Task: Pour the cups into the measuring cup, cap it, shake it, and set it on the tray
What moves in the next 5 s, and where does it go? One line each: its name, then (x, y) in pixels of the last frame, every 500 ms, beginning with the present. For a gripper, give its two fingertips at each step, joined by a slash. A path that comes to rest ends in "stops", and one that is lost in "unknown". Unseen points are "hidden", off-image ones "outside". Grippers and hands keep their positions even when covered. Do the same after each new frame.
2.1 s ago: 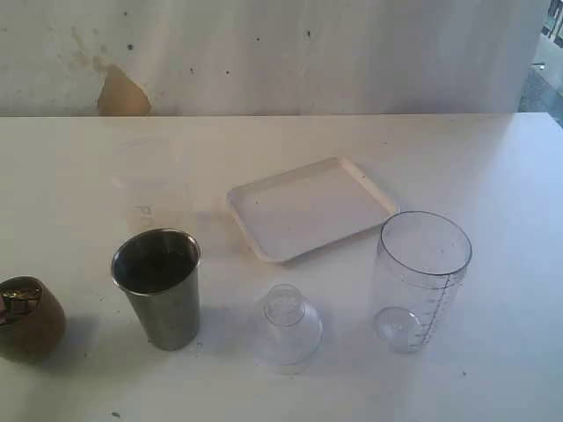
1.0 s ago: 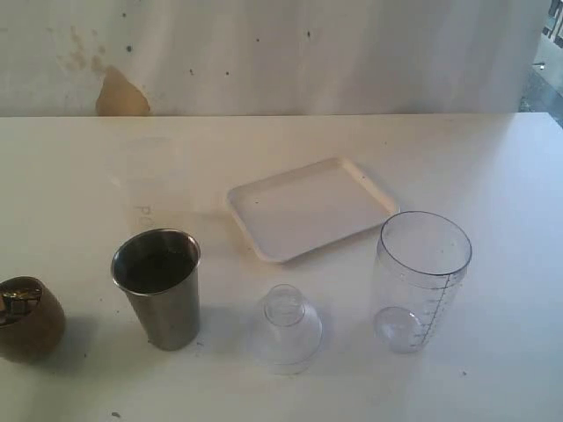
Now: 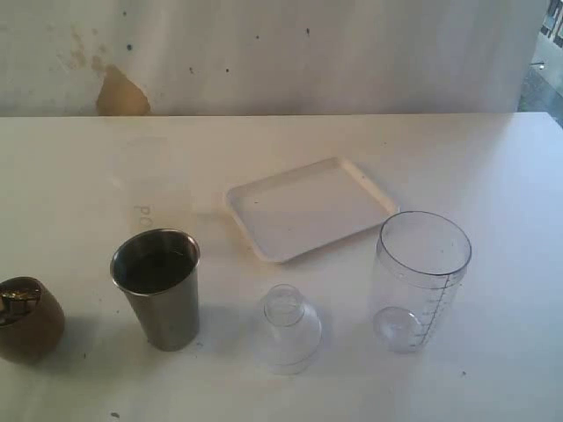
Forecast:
brown wooden cup: (28, 320) (28, 320) (28, 320) (28, 320) (28, 320) (28, 320) (28, 320) (29, 318) (33, 310) (40, 302) (40, 230)
brown cubes and gold coins: (19, 304) (19, 304) (19, 304) (19, 304) (19, 304) (19, 304) (19, 304) (20, 303) (24, 295) (33, 287) (31, 214)
robot's left gripper: outside outside/(46, 313) outside/(60, 325) outside/(67, 337) (4, 330)/(79, 345) (10, 310)/(84, 325) (5, 302)/(81, 315) (5, 317)/(80, 329) (14, 301)/(87, 311) (35, 299)/(88, 310) (52, 275)/(102, 288)

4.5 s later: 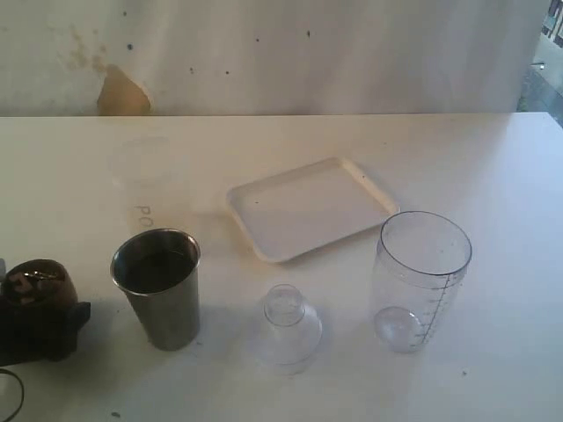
brown wooden cup: (40, 302) (40, 230) (40, 157) (134, 115) (286, 98) (355, 146) (386, 140) (389, 149) (389, 156) (406, 157) (426, 157)
brown cubes and gold coins: (33, 287) (31, 214) (29, 141) (126, 100) (283, 84) (355, 133) (390, 134) (394, 149) (396, 158) (416, 161) (442, 160)
robot's left gripper: (35, 299)/(88, 310) (52, 275)/(102, 288) (11, 182)/(70, 188) (131, 92)/(188, 108) (282, 111)/(338, 136) (341, 152)/(392, 182) (369, 129)/(411, 179) (375, 129)/(404, 189) (376, 131)/(398, 194) (390, 112)/(408, 179) (419, 121)/(427, 194)

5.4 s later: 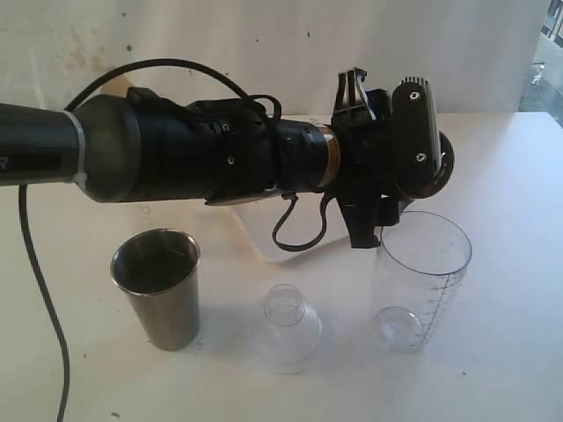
brown wooden cup: (413, 163) (413, 167) (419, 172) (422, 168) (431, 164) (441, 171) (438, 171) (436, 171) (439, 173) (437, 183) (432, 186)
robot's left gripper: (405, 126)/(411, 197) (408, 130)/(408, 201) (421, 135)/(411, 207) (425, 133)/(409, 205) (434, 119)/(415, 193) (441, 129)/(412, 199) (429, 131)/(401, 200) (427, 132)/(403, 203) (447, 130)/(420, 202) (449, 141)/(417, 209) (450, 143)/(413, 208)

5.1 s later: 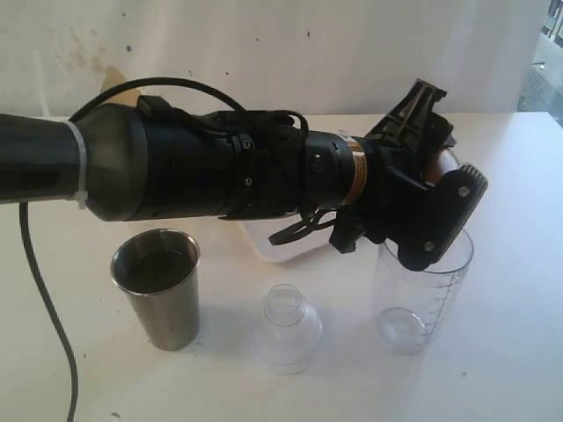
brown wooden cup: (431, 186) (434, 169) (418, 178) (422, 159) (425, 152) (426, 163) (428, 173) (427, 178) (428, 180) (434, 171) (432, 163)
brown cubes and gold coins: hidden hidden hidden hidden hidden hidden (392, 323) (400, 319) (407, 314) (410, 308) (408, 315)
robot's left gripper: (451, 143)/(412, 208) (455, 122)/(415, 190) (438, 134)/(395, 195) (439, 100)/(403, 169) (442, 110)/(399, 175) (437, 129)/(390, 189) (437, 129)/(393, 191) (443, 125)/(392, 183) (443, 135)/(388, 182) (446, 125)/(390, 170) (437, 118)/(391, 172)

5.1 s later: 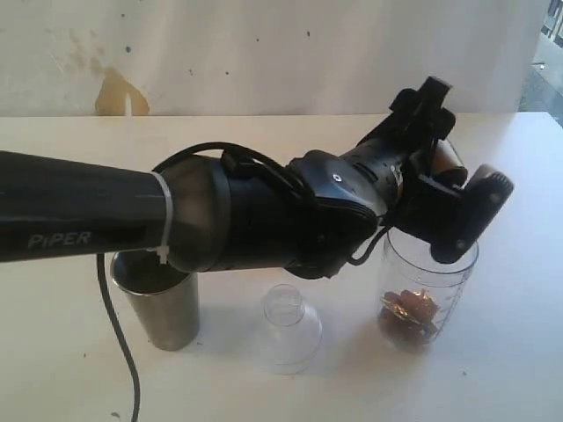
brown wooden cup: (432, 161) (512, 137) (428, 92) (374, 66) (320, 39) (276, 18) hidden hidden hidden hidden hidden
robot's left gripper: (433, 114)/(398, 176) (495, 95)/(496, 183) (424, 40)/(397, 117) (431, 117)/(386, 174) (387, 6)/(446, 63) (206, 4)/(269, 37) outside outside outside outside outside

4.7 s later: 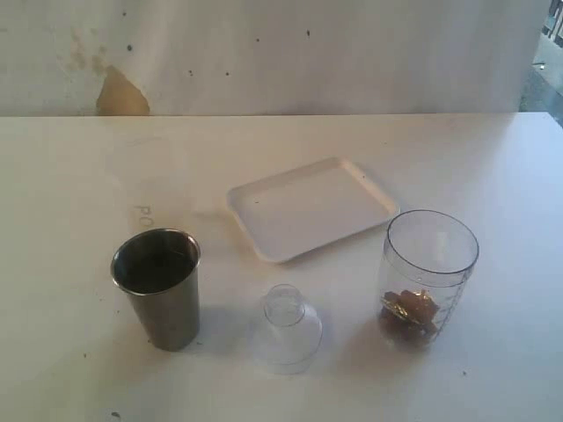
brown wooden cup: hidden hidden hidden hidden (22, 191) (50, 213) (36, 224) (27, 232) stops
robot's left gripper: outside outside outside outside/(8, 144) (18, 199)/(72, 197) (14, 209)/(83, 206) (11, 204)/(81, 201) outside/(56, 152) outside/(74, 195) (68, 248)/(124, 304) (84, 271)/(135, 316)

